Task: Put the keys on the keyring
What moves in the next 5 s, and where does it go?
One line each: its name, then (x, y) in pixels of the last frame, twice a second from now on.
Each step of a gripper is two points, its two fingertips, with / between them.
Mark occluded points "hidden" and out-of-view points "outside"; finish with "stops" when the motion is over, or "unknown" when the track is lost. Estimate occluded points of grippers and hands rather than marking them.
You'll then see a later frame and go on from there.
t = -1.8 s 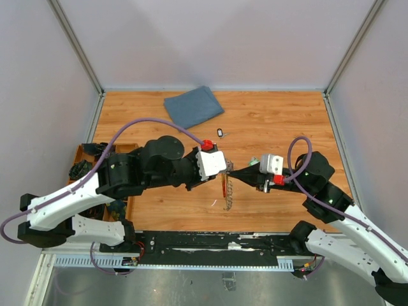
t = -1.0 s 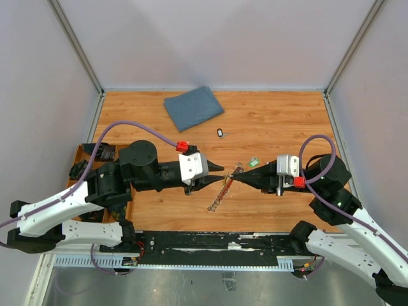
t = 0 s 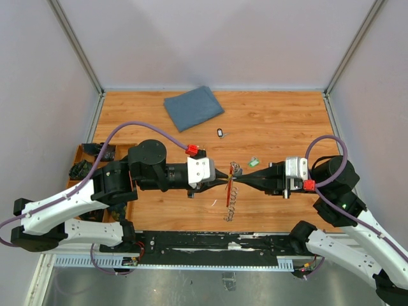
robot's left gripper: (228, 178)/(228, 182) (228, 178)/(229, 184) (229, 180)/(229, 181) (229, 180)/(229, 180) (230, 178)/(230, 178) (231, 177)/(231, 177) (230, 173)/(231, 181) (235, 174)/(236, 180) (236, 178)/(236, 178) (232, 172)/(232, 172) (223, 174)/(223, 174)
robot's right gripper: (233, 177)/(233, 177) (233, 177)/(233, 177) (233, 178)/(233, 178) (234, 178)/(234, 178) (237, 175)/(237, 174) (236, 173)/(236, 172) (236, 173)/(236, 172) (236, 174)/(236, 173) (236, 176)/(236, 175) (239, 179)/(241, 167) (231, 180)/(232, 170)

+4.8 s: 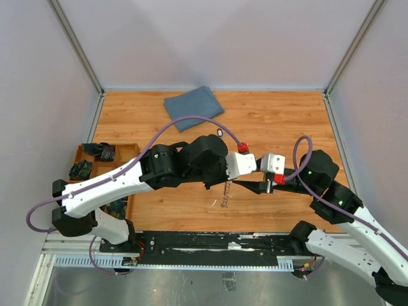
metal keyring holder with red handle: (227, 184) (226, 186) (224, 188) (220, 188) (223, 187) (230, 187) (233, 189) (232, 188) (231, 187) (230, 186) (230, 184)
key with yellow tag: hidden hidden hidden hidden (221, 178) (224, 179) (226, 180) (228, 181) (229, 181) (230, 180) (231, 178)
robot's left gripper: (226, 173)/(226, 173) (222, 175)/(222, 175) (221, 175)/(221, 175) (221, 177)/(221, 177) (220, 166)/(221, 173) (220, 164)/(222, 172) (225, 169)/(226, 177) (227, 173)/(228, 177) (228, 176)/(228, 176) stops
robot's right gripper: (232, 180)/(234, 169) (227, 179)/(229, 169) (222, 180)/(223, 174) (222, 177)/(222, 176) (225, 175)/(225, 175) (230, 175)/(230, 174) (232, 175)/(232, 174) (233, 175)/(233, 175) (233, 175)/(233, 175) (235, 174)/(235, 173) (236, 172)/(236, 171)

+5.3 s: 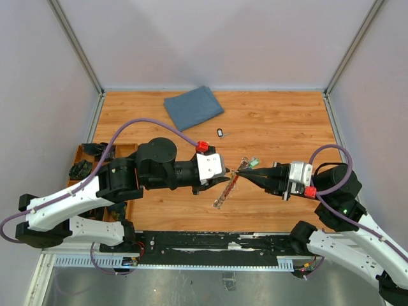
metal keyring holder with red handle: (231, 183) (236, 175) (237, 177) (236, 185) (233, 193) (233, 193) (233, 193) (231, 192) (226, 190) stops
key with yellow tag: (233, 177) (233, 168) (235, 171) (233, 179) (217, 184) (217, 184) (217, 184) (215, 183) (210, 182) stops
robot's left gripper: (229, 172)/(231, 178) (224, 165)/(227, 174) (212, 145)/(220, 154) (182, 134)/(192, 138) (175, 135)/(186, 138) (178, 141)/(188, 144) (177, 144)/(188, 147) (175, 144)/(185, 148) (168, 144)/(179, 147) (158, 153)/(180, 153) (145, 158)/(168, 154)
robot's right gripper: (236, 171)/(236, 170) (237, 162)/(237, 162) (241, 153)/(241, 153) (235, 168)/(235, 167) (224, 171)/(227, 169) (242, 180)/(251, 177) (239, 197)/(248, 196) (238, 192)/(244, 192) (225, 176)/(238, 170) (242, 163)/(264, 154) (273, 160)/(300, 153)

